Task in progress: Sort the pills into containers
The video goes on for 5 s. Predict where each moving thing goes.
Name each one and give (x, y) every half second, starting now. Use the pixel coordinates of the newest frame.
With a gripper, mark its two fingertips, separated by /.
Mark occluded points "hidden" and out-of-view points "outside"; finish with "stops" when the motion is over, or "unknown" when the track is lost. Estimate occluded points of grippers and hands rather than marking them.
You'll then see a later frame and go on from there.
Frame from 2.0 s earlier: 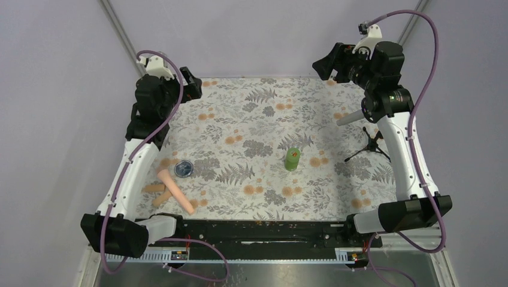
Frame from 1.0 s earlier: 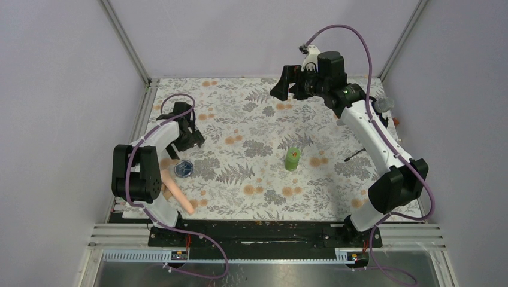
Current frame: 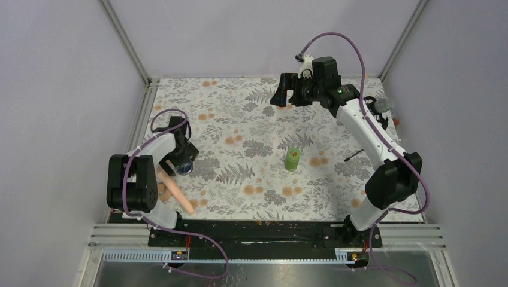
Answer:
round blue pill container: (184, 167) (189, 162) hidden hidden hidden (240, 152) stops
robot's left gripper: (174, 174)/(191, 161) (181, 169)/(194, 158) (220, 142)/(235, 142) (235, 148)/(247, 157) (230, 145)/(247, 158) (201, 129)/(224, 130) (186, 128)/(205, 120) (187, 130)/(205, 122) (189, 134)/(207, 125) stops
robot's right gripper: (271, 102)/(288, 101) (271, 105)/(289, 105) (267, 109)/(284, 109) (270, 121)/(288, 123) (272, 122)/(291, 124) (249, 132)/(266, 127) (235, 159)/(248, 147) (234, 158)/(246, 146) stops

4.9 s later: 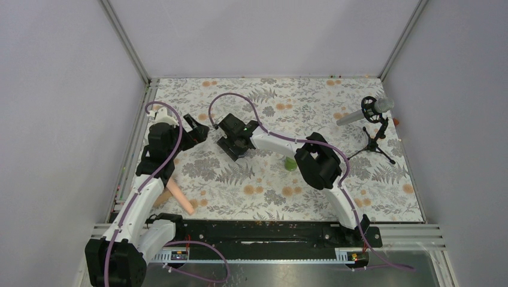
round blue pill container: (240, 152) (240, 152) hidden hidden (238, 149) (239, 156) (242, 161) (246, 163) (249, 164) (250, 163) hidden
robot's left gripper: (190, 136)/(208, 127) (205, 144)/(221, 140) (230, 148)/(246, 153) (238, 155)/(253, 163) (206, 139)/(227, 138) (191, 141)/(210, 132) (189, 144)/(208, 135) (191, 145)/(210, 136) (191, 145)/(209, 136) (192, 145)/(210, 137) (214, 129)/(228, 126)
robot's right gripper: (234, 157)/(245, 147) (237, 155)/(247, 148) (250, 162)/(258, 158) (253, 167)/(264, 161) (243, 146)/(259, 140) (226, 155)/(242, 146) (232, 158)/(244, 150) (237, 162)/(255, 151) (243, 171)/(259, 160) (243, 169)/(256, 157) (245, 140)/(255, 127)

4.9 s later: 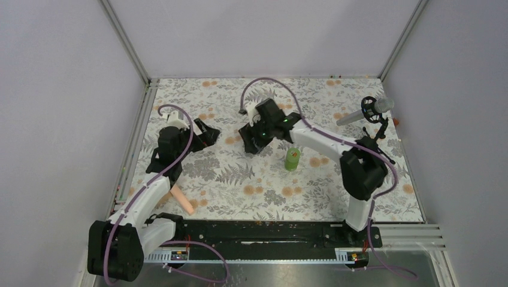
round blue pill container: hidden (243, 127) (241, 123) (237, 121) hidden (237, 138) (263, 155) (271, 152) (283, 148) stops
robot's left gripper: (202, 137)/(219, 131) (229, 120)/(238, 116) (236, 126)/(242, 119) (241, 125)/(242, 117) (242, 124)/(242, 116) (237, 128)/(242, 122) (233, 131)/(233, 131) (223, 149)/(227, 146) stops
robot's right gripper: (246, 151)/(258, 140) (241, 143)/(249, 128) (235, 131)/(243, 114) (231, 130)/(237, 111) (230, 129)/(236, 111) (232, 134)/(242, 120) (243, 138)/(259, 130) (254, 157)/(273, 149) (262, 155)/(275, 149) (273, 138)/(290, 134) (284, 147)/(294, 146)

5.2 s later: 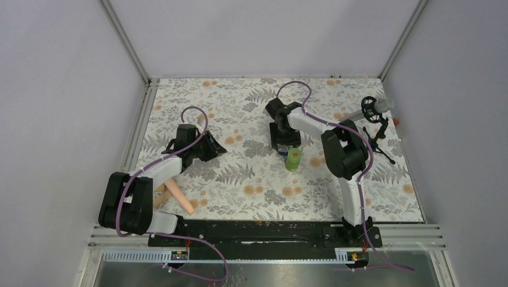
round blue pill container: (286, 149) (284, 152) (279, 153) (270, 159) (270, 159) (270, 158) (271, 156) (271, 156) (271, 156) (271, 159) (266, 159)
robot's left gripper: (222, 153)/(226, 151) (222, 153)/(226, 150) (221, 153)/(225, 150) (220, 154)/(224, 152) (219, 155)/(223, 153) (219, 161)/(228, 156) (220, 158)/(236, 154) (221, 158)/(237, 156) (222, 163)/(237, 161) (227, 165)/(243, 164) (237, 155)/(256, 155)
robot's right gripper: (278, 150)/(294, 148) (273, 151)/(293, 150) (274, 152)/(289, 151) (264, 157)/(280, 156) (262, 153)/(281, 150) (258, 157)/(278, 153) (263, 162)/(281, 156) (262, 157)/(281, 152) (262, 157)/(278, 152) (261, 158)/(282, 156) (259, 151)/(280, 154)

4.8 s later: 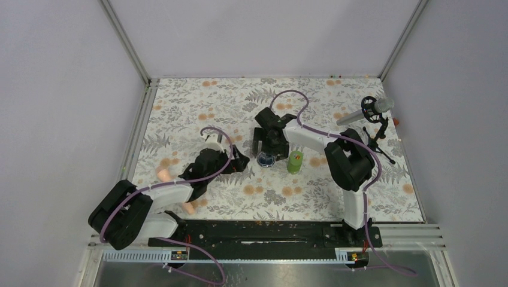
round blue pill container: (266, 159) (267, 159) hidden hidden hidden hidden (264, 150) stops
robot's left gripper: (231, 160)/(249, 158) (247, 152)/(266, 155) (256, 156)/(275, 161) (258, 157)/(278, 162) (261, 158)/(277, 162) (259, 160)/(272, 167) (261, 143)/(270, 158) stops
robot's right gripper: (256, 157)/(276, 159) (278, 133)/(299, 137) (295, 132)/(317, 138) (294, 133)/(316, 139) (294, 135)/(316, 140) (288, 137)/(309, 142) (272, 141)/(283, 143) (273, 142)/(278, 143) (272, 141)/(276, 141) (268, 145)/(272, 144) (267, 153)/(272, 152)

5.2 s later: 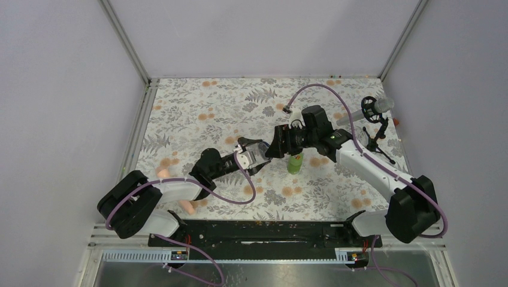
round blue pill container: (264, 151) (265, 151) (264, 151) (263, 155) (263, 161) (262, 168) (260, 172) (261, 173) (261, 173) (263, 172) (272, 166)
robot's left gripper: (263, 142)/(271, 159) (263, 139)/(271, 157) (263, 141)/(270, 159) (263, 144)/(269, 162) (263, 151)/(268, 168) (263, 161)/(268, 177) (260, 163)/(266, 179) (261, 164)/(267, 180) (260, 164)/(266, 180) (257, 166)/(262, 176) (258, 163)/(263, 174)
robot's right gripper: (266, 155)/(277, 151) (270, 146)/(278, 144) (268, 147)/(277, 146) (267, 151)/(276, 147) (266, 157)/(276, 153) (264, 167)/(272, 163) (261, 170)/(271, 165) (257, 174)/(268, 169) (257, 173)/(268, 169) (259, 171)/(268, 169) (264, 170)/(274, 168)

